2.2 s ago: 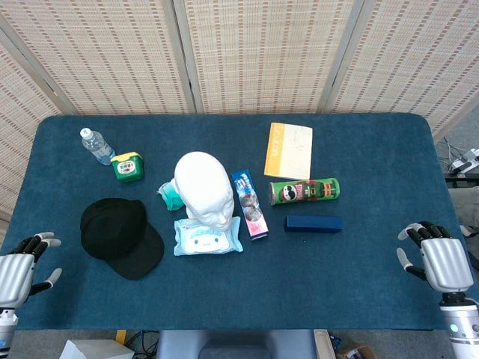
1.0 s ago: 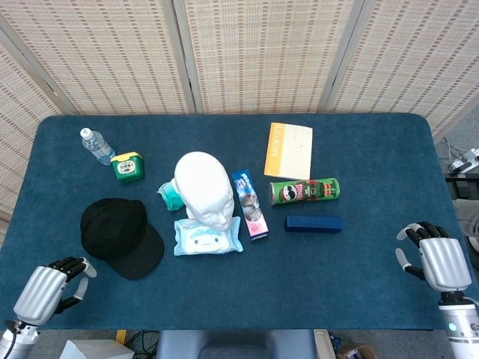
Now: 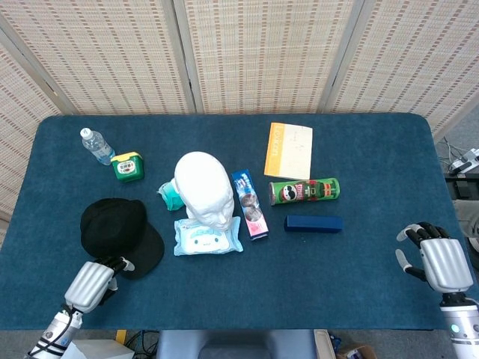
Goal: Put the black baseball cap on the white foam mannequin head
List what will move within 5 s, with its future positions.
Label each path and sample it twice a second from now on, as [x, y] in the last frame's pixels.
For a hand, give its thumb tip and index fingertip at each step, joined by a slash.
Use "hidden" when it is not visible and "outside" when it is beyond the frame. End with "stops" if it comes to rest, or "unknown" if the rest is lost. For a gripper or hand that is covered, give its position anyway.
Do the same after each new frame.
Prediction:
black baseball cap: [121, 237] [119, 236] [104, 227] [91, 223] stops
left robot hand: [114, 279]/[132, 268] [103, 266]/[120, 254] [84, 252]/[100, 243] [68, 245]/[83, 236] [65, 250]/[77, 243] [84, 266]/[83, 254] [91, 270]/[89, 254] [95, 270]/[94, 253] [93, 268]/[91, 252] stops

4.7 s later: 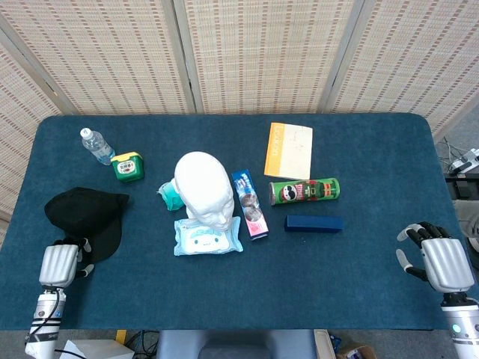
black baseball cap: [88, 223] [88, 223] [88, 222] [88, 217] [89, 210] [91, 204] [91, 199] [92, 196] [91, 194] stops
left robot hand: [93, 266]/[90, 251] [91, 264]/[88, 249] [90, 264]/[87, 249] [89, 259]/[85, 243] [92, 251]/[89, 232] [97, 244]/[94, 228] [97, 237]/[95, 226] [93, 233]/[94, 224] [88, 228]/[91, 221] [83, 224]/[86, 217] [78, 217]/[82, 210]

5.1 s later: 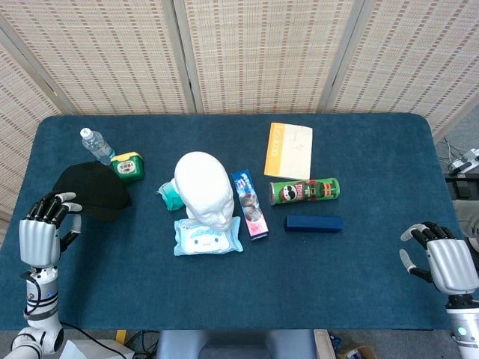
black baseball cap: [92, 191] [112, 190] [108, 177] [111, 167] [122, 160] [135, 151] [144, 143] [154, 136] [187, 140] [202, 151] [198, 159]
left robot hand: [77, 215]/[81, 209] [75, 203]/[79, 195] [71, 194]/[75, 186] [77, 181]/[80, 173] [86, 173]/[90, 165] [105, 163]/[109, 155] [130, 153]/[135, 146] [142, 142]/[147, 135] [167, 145]/[171, 137] [176, 160]/[179, 153] [168, 180]/[171, 173]

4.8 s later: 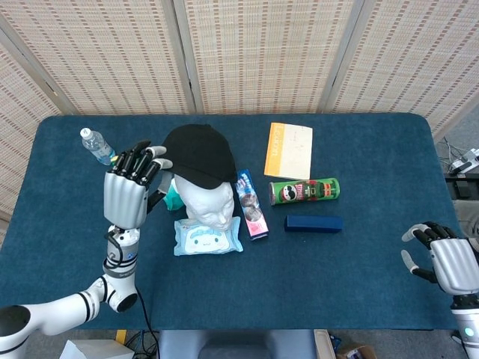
black baseball cap: [199, 156] [195, 164] [196, 173] [203, 182] [205, 192] [206, 197] stops
left robot hand: [168, 172]/[172, 165] [168, 193]/[170, 185] [175, 210]/[177, 202] [192, 223]/[196, 215] [199, 238]/[203, 230] [201, 247]/[206, 237] [192, 247]/[200, 229] [179, 246]/[190, 218] [158, 243]/[165, 210] [126, 241]/[128, 208] [94, 248]/[91, 217]

